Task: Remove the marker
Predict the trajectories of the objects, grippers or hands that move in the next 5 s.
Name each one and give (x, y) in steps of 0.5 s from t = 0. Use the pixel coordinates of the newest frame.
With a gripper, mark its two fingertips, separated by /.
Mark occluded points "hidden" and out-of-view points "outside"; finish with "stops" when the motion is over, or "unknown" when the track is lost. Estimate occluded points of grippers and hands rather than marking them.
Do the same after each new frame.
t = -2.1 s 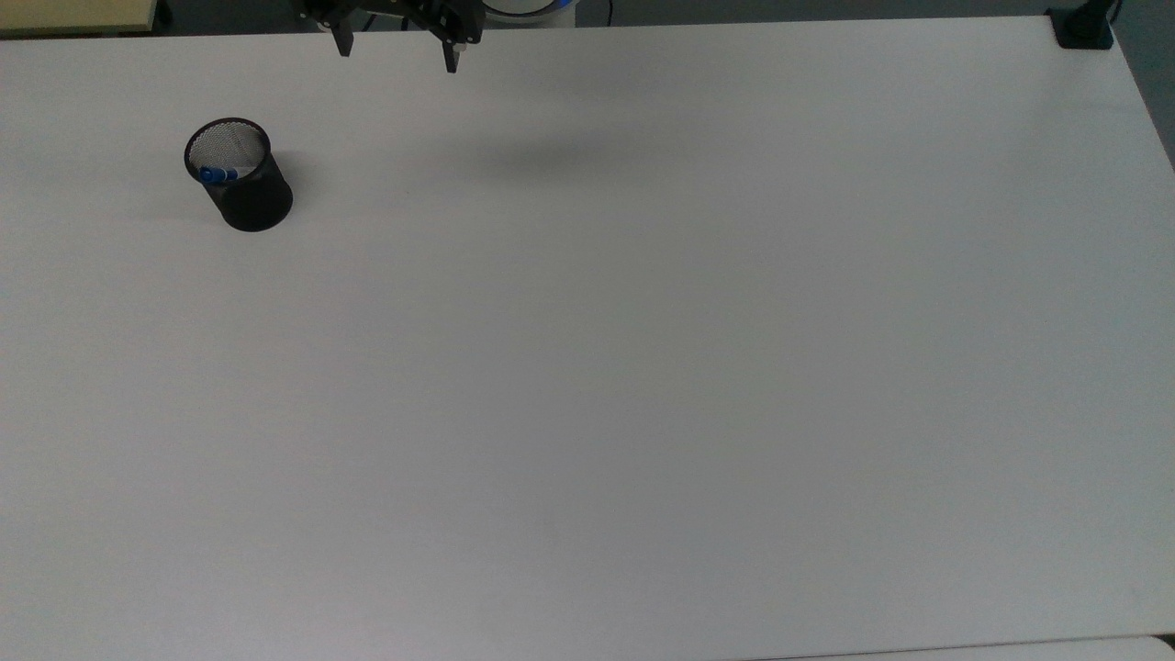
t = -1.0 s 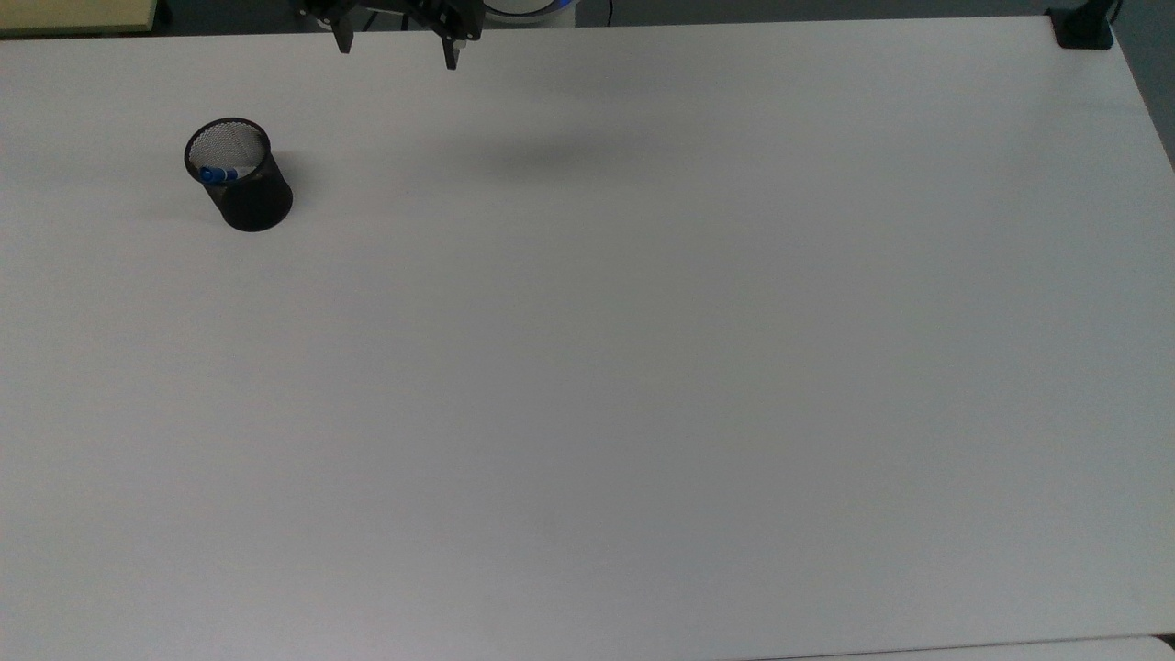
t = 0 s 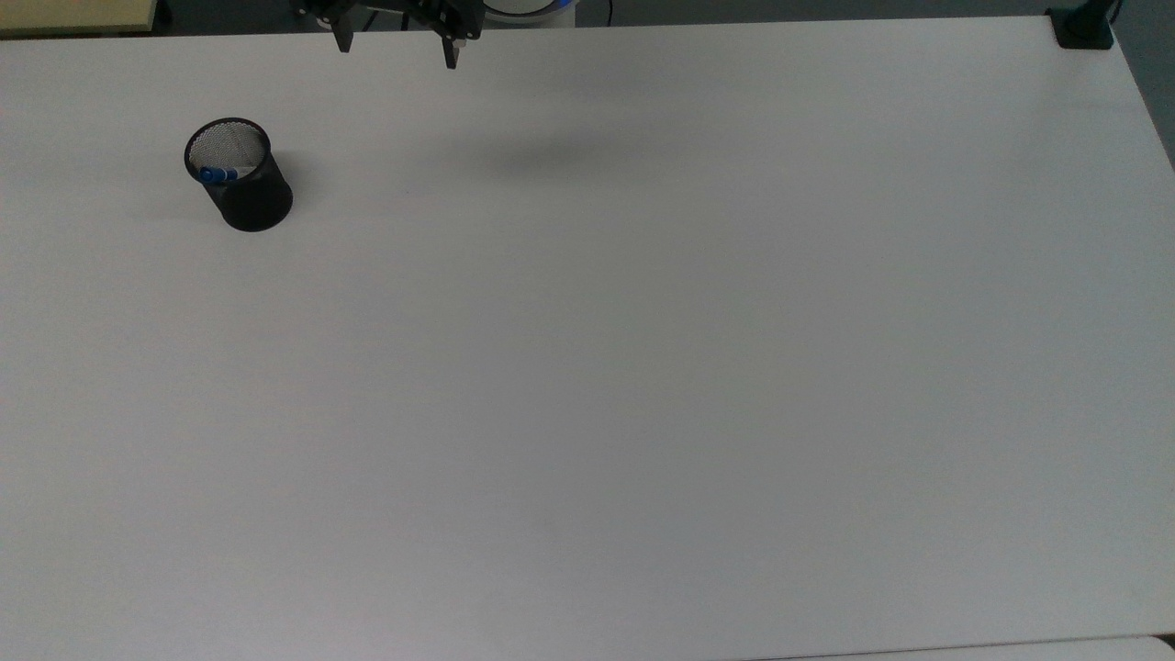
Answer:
gripper: (353, 51)/(449, 65) (351, 51)/(447, 65) (351, 51)/(446, 65) (351, 51)/(446, 65) (352, 50)/(447, 64) (352, 48)/(447, 63) (352, 48)/(447, 63) (352, 48)/(447, 62) (355, 41)/(449, 54) (360, 43)/(455, 55) (383, 77)/(476, 82)

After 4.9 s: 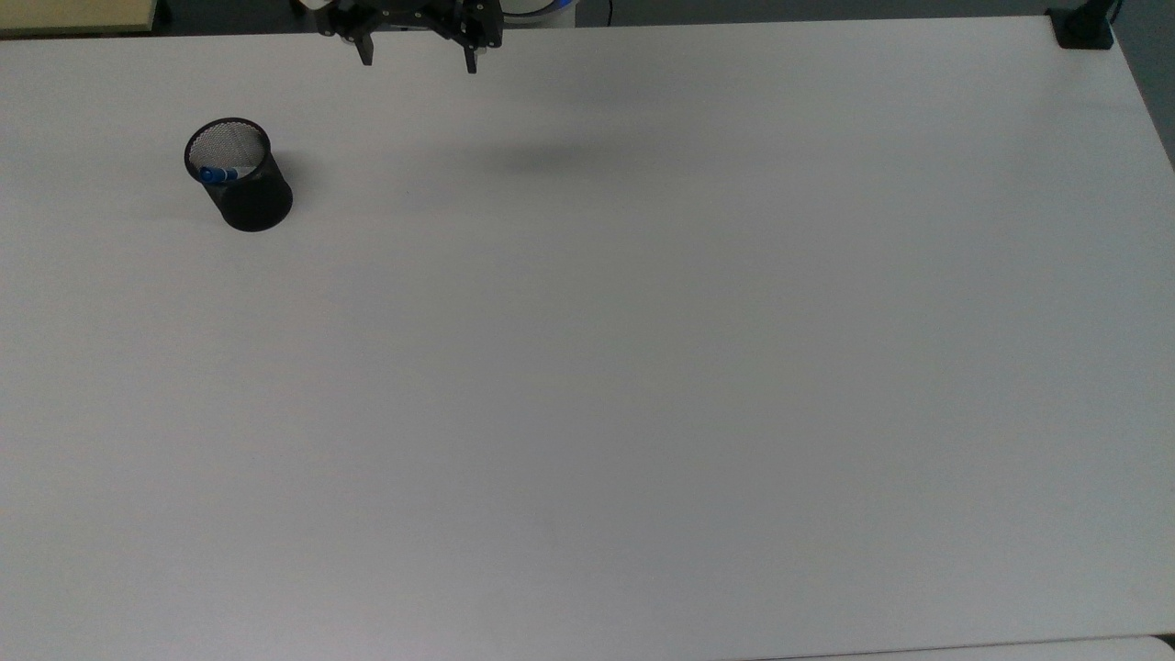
blue and white marker: (241, 178) (241, 178) (241, 178) (241, 178) (241, 178) (241, 178) (241, 178) (235, 176) (214, 126) (248, 84) (349, 94)
gripper: (376, 65)/(469, 71) (409, 124)/(499, 126) (388, 130)/(478, 129) (233, 112)/(325, 110) (182, 174)/(258, 178) (193, 183)/(242, 183) (212, 187)/(231, 187) (211, 186)/(226, 186) (172, 144)/(190, 144) (215, 78)/(234, 76) (402, 130)/(419, 127)

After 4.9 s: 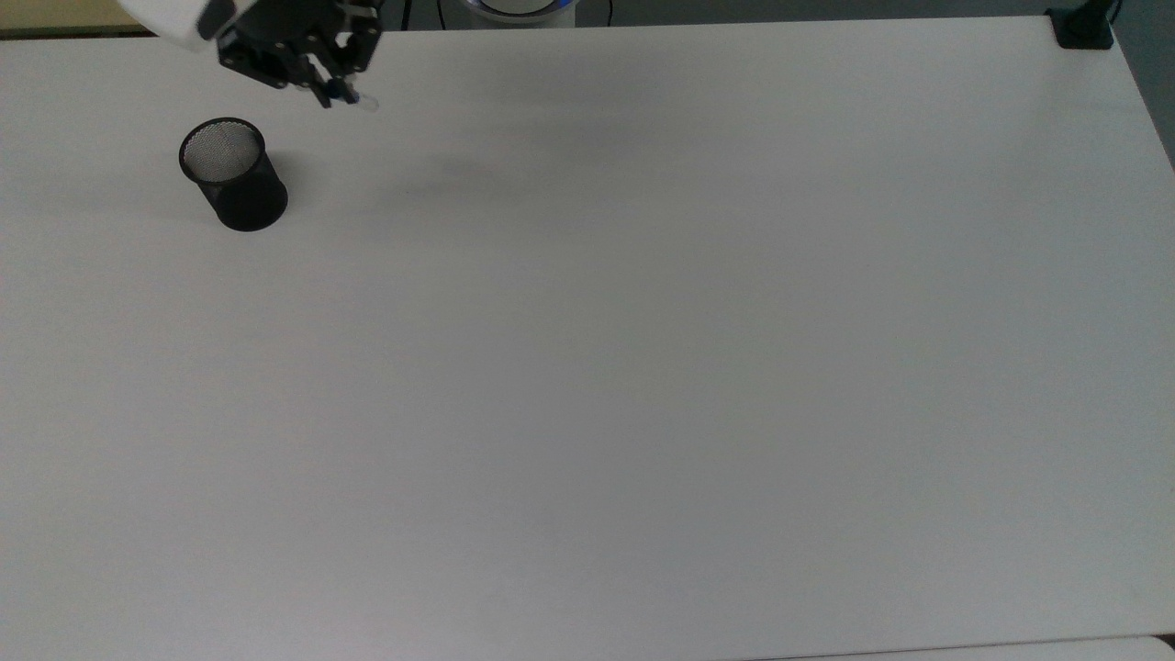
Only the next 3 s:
blue and white marker: (349, 94) hidden hidden hidden (509, 211) stops
gripper: (339, 107)/(356, 104) (486, 170)/(501, 167) (517, 220)/(531, 219) (519, 245)/(541, 244) (492, 239)/(569, 240) (436, 148)/(526, 151) (382, 33)/(480, 34)

